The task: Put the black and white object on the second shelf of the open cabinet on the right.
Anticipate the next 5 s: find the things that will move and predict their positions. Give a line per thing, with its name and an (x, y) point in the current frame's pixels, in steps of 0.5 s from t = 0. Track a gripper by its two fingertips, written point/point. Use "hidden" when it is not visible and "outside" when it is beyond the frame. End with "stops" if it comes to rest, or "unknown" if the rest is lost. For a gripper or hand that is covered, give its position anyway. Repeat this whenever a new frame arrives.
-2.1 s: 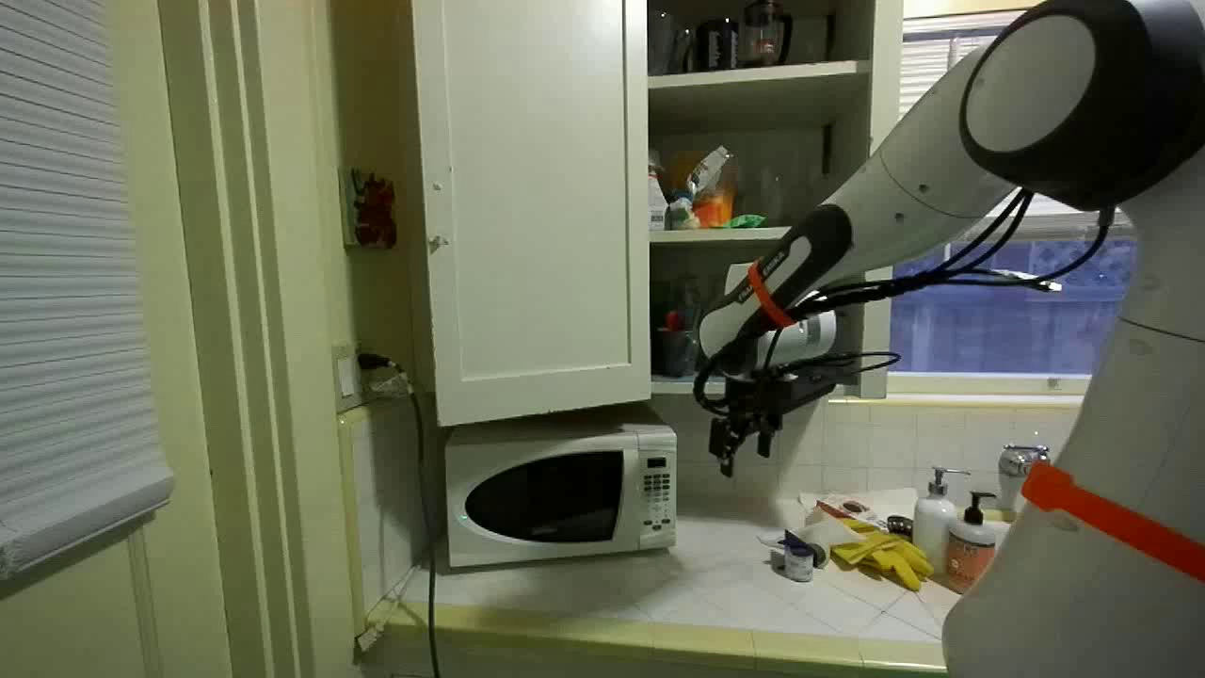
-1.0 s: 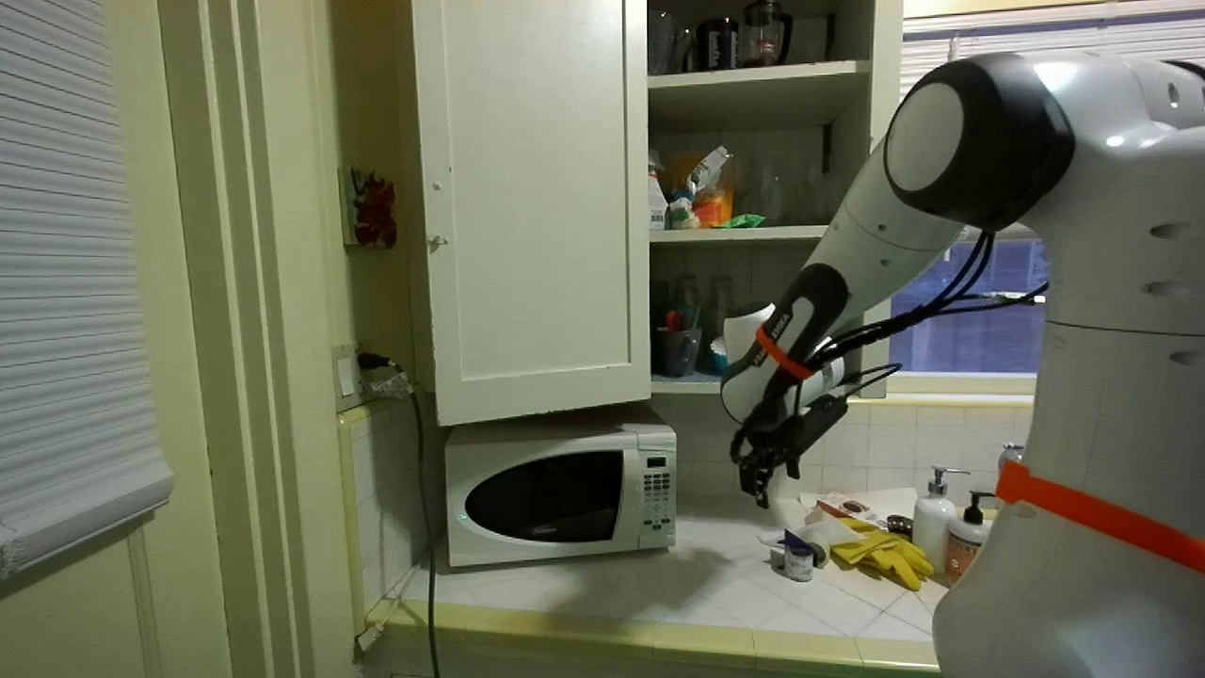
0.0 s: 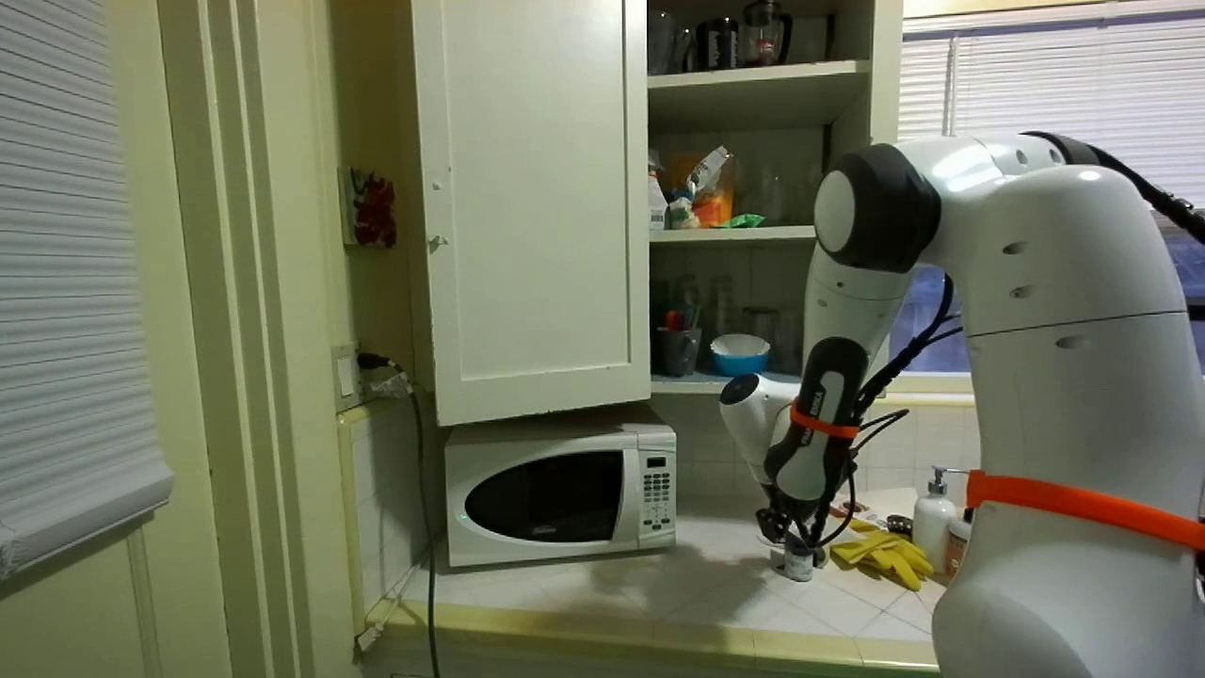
small black and white cup: (798, 557) (798, 557) (798, 557) (798, 557) (798, 557) (798, 557) (797, 557) (796, 556) (786, 553) (753, 557) (753, 557)
gripper: (821, 512)/(790, 544) (814, 536)/(783, 569) (816, 556)/(785, 584) (795, 537)/(762, 563) (788, 543)/(755, 569) (792, 546)/(760, 571) (785, 557)/(766, 571) (785, 560)/(779, 564) (775, 539)/(768, 544) (739, 517)/(733, 521) (809, 500)/(796, 512)

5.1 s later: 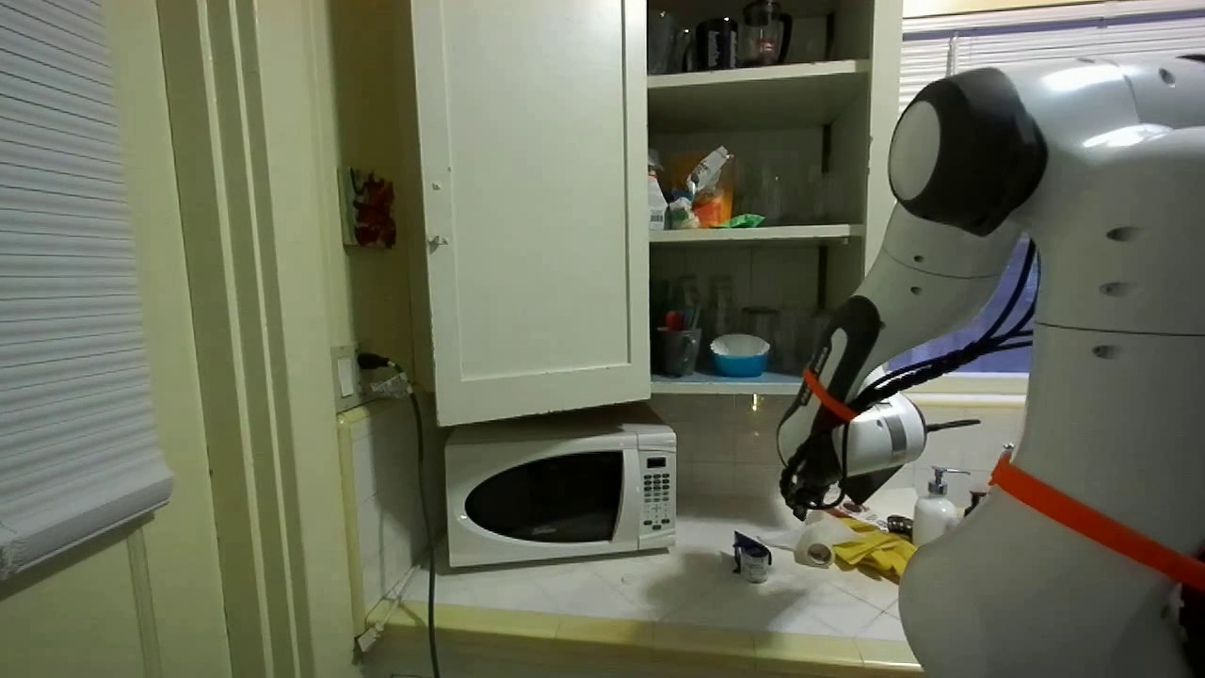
small black and white cup: (753, 557) (753, 557) (753, 557) (758, 556) (780, 541) (785, 498) (786, 429) hidden hidden hidden (793, 234)
gripper: (814, 503)/(799, 517) (776, 541)/(744, 561) (775, 541)/(741, 557) (761, 551)/(739, 562) (787, 535)/(768, 548) (780, 493)/(763, 508) (788, 415)/(770, 430) (794, 353)/(774, 367) (793, 299)/(772, 313) (795, 247)/(773, 262) (805, 229)/(782, 244)

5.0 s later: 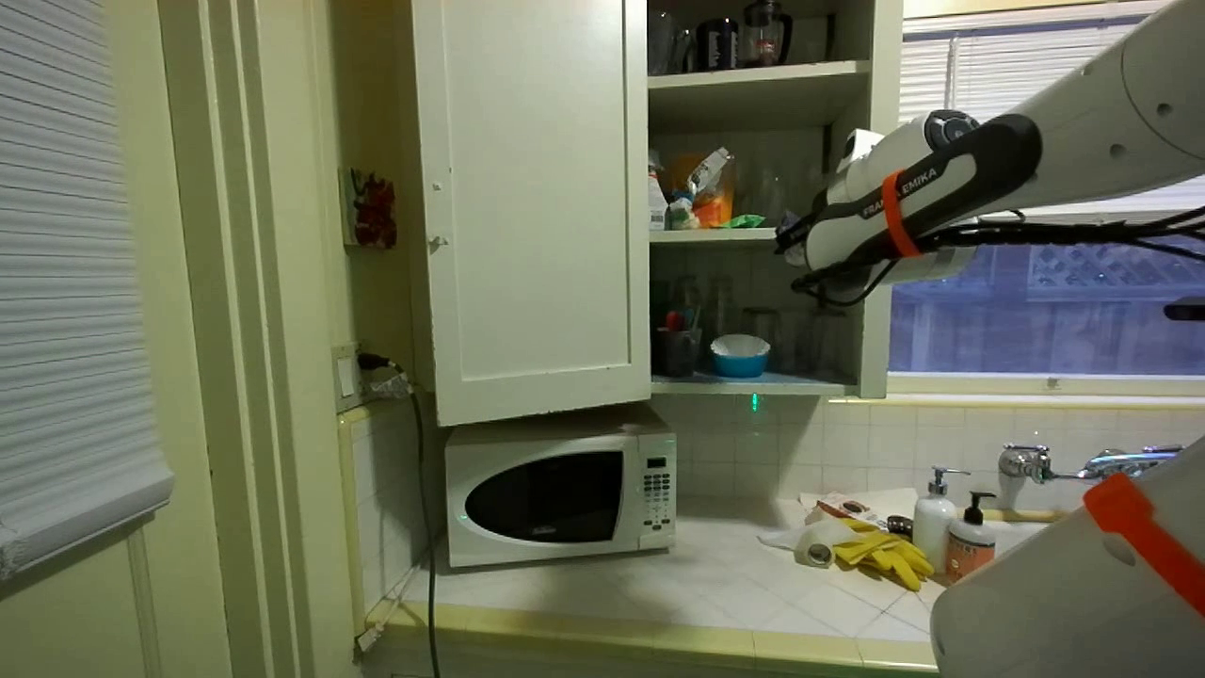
small black and white cup: (793, 234) (777, 199) (762, 171) (761, 181) hidden hidden hidden hidden hidden hidden hidden
gripper: (805, 229)/(782, 244) (803, 145)/(776, 158) (768, 171)/(744, 181) (781, 175)/(757, 186) (773, 163)/(748, 174) (772, 186)/(748, 199) (772, 197)/(747, 209) (772, 193)/(747, 205) (767, 195)/(742, 206) (748, 198)/(724, 209) (735, 200)/(712, 211)

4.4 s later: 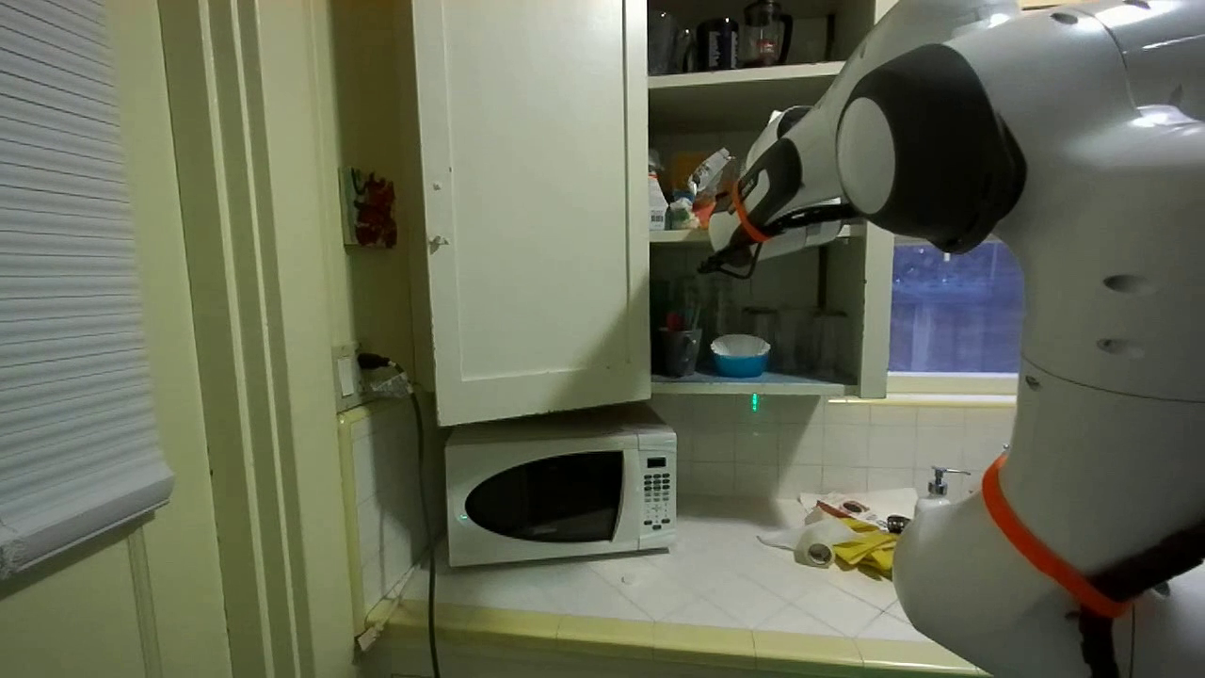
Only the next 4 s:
gripper: (753, 197)/(729, 208) (735, 200)/(712, 211) (737, 202)/(714, 213) (741, 199)/(702, 217) (745, 193)/(705, 211) (750, 177)/(710, 195) (755, 158)/(713, 177) (688, 179)/(649, 196) (736, 156)/(695, 179)

